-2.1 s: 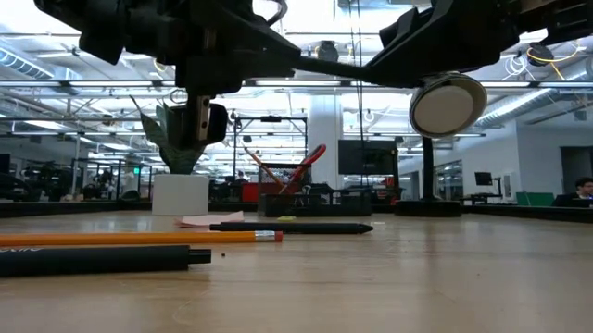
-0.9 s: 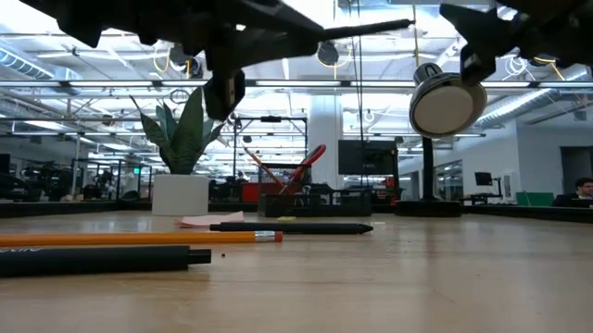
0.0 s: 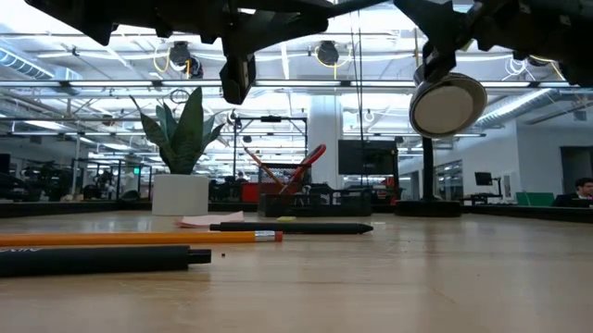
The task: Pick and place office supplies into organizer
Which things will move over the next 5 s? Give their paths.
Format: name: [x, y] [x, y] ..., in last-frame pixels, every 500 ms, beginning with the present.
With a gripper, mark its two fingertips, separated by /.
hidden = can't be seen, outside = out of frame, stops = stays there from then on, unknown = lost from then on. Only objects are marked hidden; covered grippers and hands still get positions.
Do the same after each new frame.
black pen: [350, 6] [352, 8] [355, 16] [353, 28] [332, 62] [313, 87] [294, 106] [281, 127] [278, 149] [282, 161] [286, 174]
robot's left gripper: [327, 20]/[328, 12] [329, 22]/[330, 14] [330, 21]/[331, 13] [311, 89]/[316, 66] [268, 133]/[279, 100] [226, 99]/[236, 67] [220, 90]/[229, 56] [218, 83]/[226, 44] [218, 83]/[226, 43] [218, 83]/[226, 43] [222, 87]/[229, 47]
robot's right gripper: outside outside/[385, 2] outside outside [372, 33]/[371, 36] [321, 27]/[322, 29] [300, 68]/[301, 69] [281, 102]/[283, 102] [283, 125]/[285, 125] [281, 124]/[285, 126] [273, 90]/[275, 92]

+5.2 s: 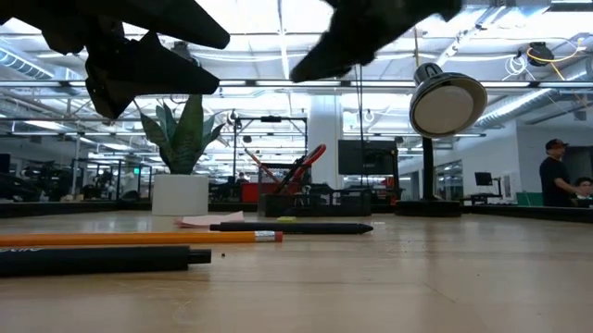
black pen: [291, 228] [291, 228] [291, 228] [291, 228] [291, 228] [290, 227] [290, 227] [288, 203] [284, 143] [281, 84] [281, 64]
robot's left gripper: [221, 86]/[226, 42] [237, 93]/[246, 55] [265, 113]/[272, 95] [197, 69]/[189, 47] [205, 55]/[199, 38] [217, 51]/[214, 38] [218, 57]/[216, 42] [218, 62]/[216, 45] [215, 9]/outside [218, 15]/outside [224, 37]/[223, 18]
robot's right gripper: [296, 75]/[294, 79] [376, 117]/[370, 118] [389, 123]/[383, 124] [390, 154]/[384, 155] [354, 210]/[344, 202] [351, 237]/[346, 234] [354, 244]/[351, 242] [342, 220]/[340, 219] [318, 147]/[317, 148] [312, 69]/[312, 71] [311, 80]/[311, 82]

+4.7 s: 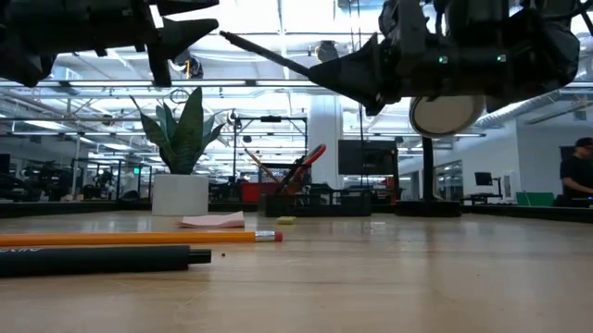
black pen: [280, 60] [280, 66] [278, 70] [275, 76] [272, 80] [272, 80] [271, 80] [271, 76] [271, 77] [272, 76] [272, 72]
robot's left gripper: [220, 20]/outside [225, 40]/[224, 21] [256, 41]/[259, 22] [258, 57]/[261, 40] [253, 67]/[256, 50] [234, 67]/[237, 51] [228, 88]/[232, 58] [229, 90]/[232, 69] [230, 81]/[231, 74] [232, 76]/[233, 70] [235, 62]/[236, 56]

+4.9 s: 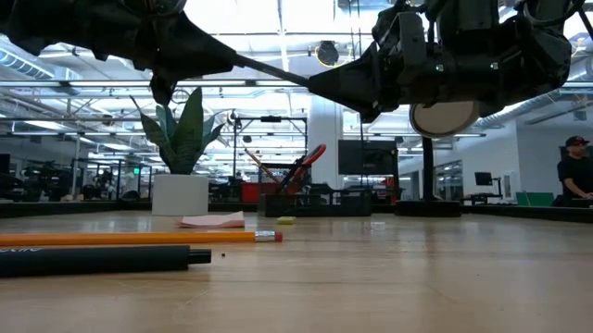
black pen: [272, 71] [271, 75] [269, 78] [268, 71] [266, 68] [266, 72] [269, 77] [268, 106] [280, 144] [281, 170] [281, 176]
robot's left gripper: [235, 62]/[236, 56] [236, 61]/[236, 55] [236, 62]/[236, 56] [235, 57]/[236, 51] [237, 50]/[238, 45] [251, 67]/[254, 63] [255, 63]/[258, 59] [257, 90]/[261, 88] [271, 120]/[274, 119] [274, 149]/[278, 148] [272, 151]/[287, 147]
robot's right gripper: [311, 83]/[310, 86] [311, 86]/[310, 91] [312, 98]/[312, 104] [316, 117]/[315, 121] [323, 136]/[322, 141] [348, 162]/[344, 166] [348, 158]/[344, 162] [345, 151]/[341, 156] [346, 153]/[342, 158] [347, 155]/[342, 160] [349, 159]/[344, 163]

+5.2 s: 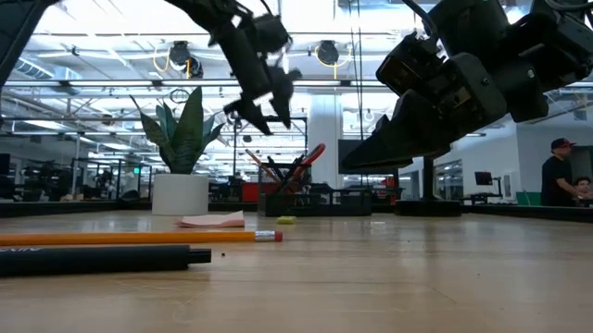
orange pencil with eraser: [130, 238] [130, 238] [130, 238] [130, 238] [130, 238] [130, 238] [130, 238] [134, 237] [144, 236] [157, 217] [171, 203]
robot's left gripper: [270, 134]/[289, 127] [272, 40]/[287, 22] outside outside outside outside outside outside outside [244, 6]/outside [243, 22]/outside
robot's right gripper: [349, 159]/[344, 163] [355, 166]/[351, 172] [373, 147]/[365, 153] [312, 175]/[305, 176] [265, 208]/[262, 205] [268, 216]/[264, 213] [253, 236]/[252, 232] [261, 247]/[259, 244] [264, 252]/[264, 252] [286, 225]/[285, 224] [306, 187]/[304, 187]

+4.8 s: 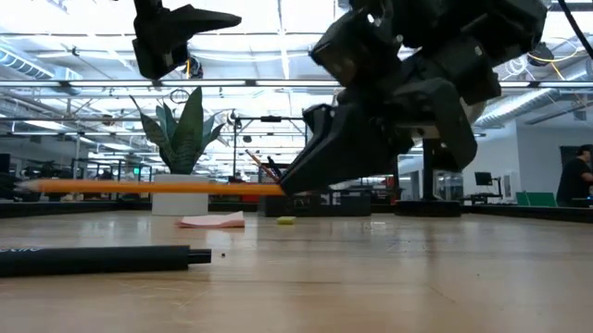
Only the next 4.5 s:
orange pencil with eraser: [168, 187] [177, 226] [185, 243] [183, 243] [183, 244] [183, 245] [183, 246] [183, 245] [193, 246] [236, 244]
robot's left gripper: [242, 20]/outside [222, 45]/outside [204, 63]/outside [207, 53]/outside [215, 40]/outside [215, 39]/outside [215, 38]/outside [215, 38]/outside [216, 38]/outside [218, 43]/outside
robot's right gripper: [286, 185]/[285, 184] [311, 154]/[310, 153] [350, 164]/[350, 164] [361, 145]/[329, 145] [330, 208]/[302, 202] [320, 270]/[292, 260] [323, 301]/[297, 287] [327, 323]/[310, 312] [322, 322]/[319, 320] [299, 236]/[298, 236]

